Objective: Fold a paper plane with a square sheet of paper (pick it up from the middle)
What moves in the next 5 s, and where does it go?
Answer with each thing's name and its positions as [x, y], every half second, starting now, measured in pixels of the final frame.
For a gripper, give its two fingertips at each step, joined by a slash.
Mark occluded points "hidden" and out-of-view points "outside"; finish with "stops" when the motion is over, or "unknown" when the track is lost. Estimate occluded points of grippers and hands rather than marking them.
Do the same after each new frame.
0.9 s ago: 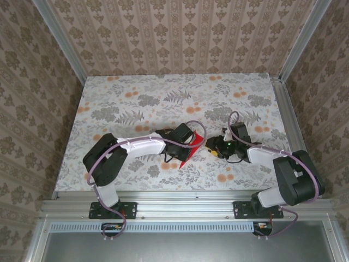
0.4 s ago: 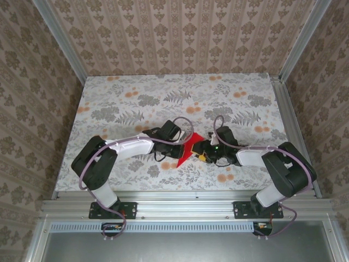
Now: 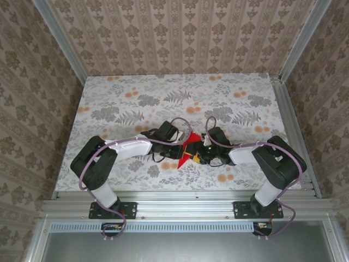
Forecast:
robot's left gripper: [181, 155]/[181, 155] [180, 155]/[180, 155] [181, 154]/[181, 154] [181, 153]/[181, 153] [176, 153]/[180, 153] [169, 154]/[176, 154] [167, 156]/[173, 156] [167, 157]/[173, 157] [166, 149]/[174, 150] [149, 131]/[164, 136] [112, 129]/[131, 130]
robot's right gripper: [184, 152]/[190, 158] [184, 152]/[188, 156] [183, 152]/[185, 154] [183, 152]/[184, 153] [187, 151]/[187, 151] [192, 155]/[193, 155] [191, 158]/[193, 157] [190, 158]/[192, 158] [189, 154]/[195, 153] [197, 140]/[208, 138] [226, 130]/[244, 130]

